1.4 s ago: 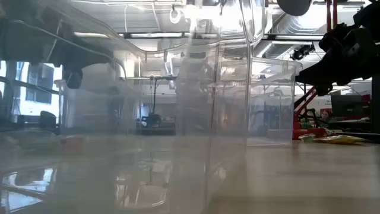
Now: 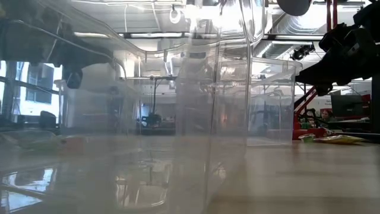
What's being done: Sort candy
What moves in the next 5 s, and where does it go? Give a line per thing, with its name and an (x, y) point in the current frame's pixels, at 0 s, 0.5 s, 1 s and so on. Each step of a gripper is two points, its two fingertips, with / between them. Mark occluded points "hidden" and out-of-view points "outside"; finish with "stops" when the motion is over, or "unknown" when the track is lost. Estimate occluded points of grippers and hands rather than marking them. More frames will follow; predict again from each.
robot's right gripper: (292, 81)/(292, 81) (292, 81)/(292, 81) (292, 81)/(292, 81) (292, 81)/(292, 81) (292, 80)/(292, 80) outside outside outside outside outside outside

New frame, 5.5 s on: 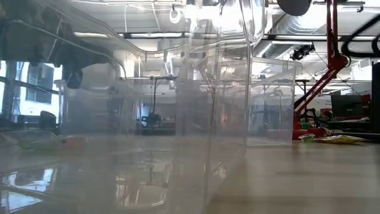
red candy pouch: hidden (359, 26) (306, 75) (253, 124) (253, 124) (254, 124) (265, 125) (277, 126) (285, 128) (276, 132) (269, 136)
clear plastic bin: (240, 101) (240, 101) (240, 101) (240, 101) (240, 101) (240, 101) (248, 102) (257, 102) (263, 103) (261, 103) (260, 103)
robot's right gripper: outside (346, 6)/(346, 6) (258, 43)/(259, 43) (245, 33)/(251, 44) (248, 26)/(251, 32) (237, 97)/(237, 97) (269, 96)/(269, 96) (291, 70)/(291, 70) (333, 83)/(333, 83) (331, 110)/(346, 110) (319, 134)/(336, 135)

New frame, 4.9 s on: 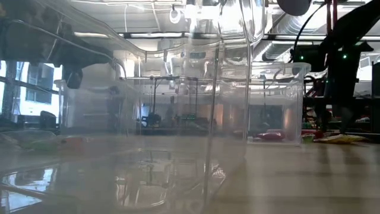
red candy pouch: (270, 136) (269, 136) (268, 136) (263, 136) (263, 136) (263, 136) (263, 136) (275, 137) (288, 137) (295, 137) (295, 137)
flat red candy packet: (318, 133) (319, 134) (319, 119) (281, 63) (259, 65) (262, 136) (262, 136) (271, 135) (280, 135) (285, 134) (285, 134)
clear plastic bin: (128, 104) (128, 104) (128, 104) (128, 104) (128, 104) (128, 104) (128, 104) (128, 104) (128, 104) (134, 95) (148, 73)
clear plastic bin: (260, 103) (260, 103) (259, 103) (254, 103) (254, 103) (254, 103) (254, 103) (271, 103) (288, 103) (298, 103) (298, 103)
yellow candy packet: (341, 140) (341, 140) (343, 140) (343, 140) (343, 140) (343, 140) (343, 140) (348, 140) (352, 140) stops
green candy in clear wrapper: (307, 138) (305, 138) (303, 138) (303, 138) (303, 138) (303, 138) (303, 138) (309, 138) (315, 138) (318, 138) (318, 138)
robot's right gripper: (323, 134)/(340, 135) (320, 143)/(333, 145) (322, 118)/(323, 118) (285, 65)/(285, 65) (257, 63)/(261, 67) outside/(230, 9) (191, 35)/(191, 36) (202, 85)/(202, 85) (222, 63)/(222, 63) (218, 15)/(218, 15) (195, 67)/(195, 67)

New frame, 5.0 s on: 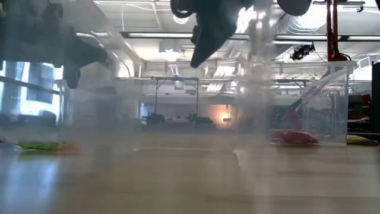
red candy pouch: (295, 137) (295, 137) (295, 137) (295, 137) (295, 137) (295, 137) (295, 137) (295, 137) (295, 137) (286, 137) (262, 137)
flat red candy packet: (285, 134) (285, 134) (285, 134) (285, 134) (285, 134) (285, 134) (285, 134) (285, 134) (285, 134) (281, 134) (262, 135)
clear plastic bin: (148, 73) (178, 86) (191, 99) (186, 104) (186, 104) (186, 104) (186, 104) (186, 104) (186, 104) (185, 104) (171, 104)
clear plastic bin: (298, 103) (298, 103) (298, 103) (298, 103) (298, 103) (298, 103) (298, 103) (298, 103) (298, 103) (287, 103) (261, 103)
robot's right gripper: (195, 67)/(195, 67) (176, 78)/(176, 78) (178, 90)/(178, 90) (177, 69)/(177, 69) (205, 25)/(205, 25) (213, 7)/(213, 7) (238, 7)/(238, 7) (330, 1)/(330, 1) outside (346, 79)/(346, 79) (293, 92)/(293, 92)

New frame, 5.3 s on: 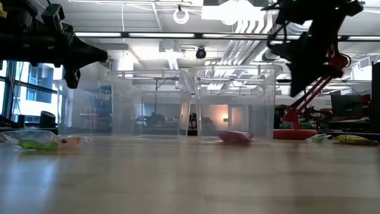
yellow candy packet: (355, 140) (355, 140) (345, 126) (336, 112) (306, 84) (202, 14) (153, 131) (155, 133) stops
green candy in clear wrapper: (318, 138) (318, 138) (315, 138) (312, 138) stops
robot's left gripper: (108, 56)/(108, 56) (108, 56)/(108, 56) (108, 56)/(108, 56) (108, 56)/(108, 56) (108, 56)/(108, 56) (108, 56)/(108, 56) (108, 56)/(108, 56) (108, 56)/(108, 56) (97, 0)/(97, 0) outside outside
robot's right gripper: (292, 97)/(292, 97) (328, 103)/(334, 103) (338, 127)/(356, 125) (350, 147)/(361, 146) (312, 80)/(312, 80) (200, 2)/(200, 2) (155, 38)/(161, 50) outside/(152, 11) outside/(154, 1) outside/(190, 15) (222, 27)/(225, 39)

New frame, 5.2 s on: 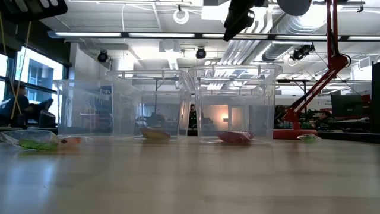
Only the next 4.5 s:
yellow candy packet: hidden hidden hidden hidden (64, 45) (154, 64) (157, 125) stops
robot's left gripper: outside outside outside outside (89, 6)/(89, 6) (151, 65)/(151, 65) (133, 44)/(131, 30) outside outside outside
robot's right gripper: (227, 29)/(227, 41) outside/(231, 16) outside/(234, 13) outside/(234, 14) outside/(236, 14) outside/(235, 14) stops

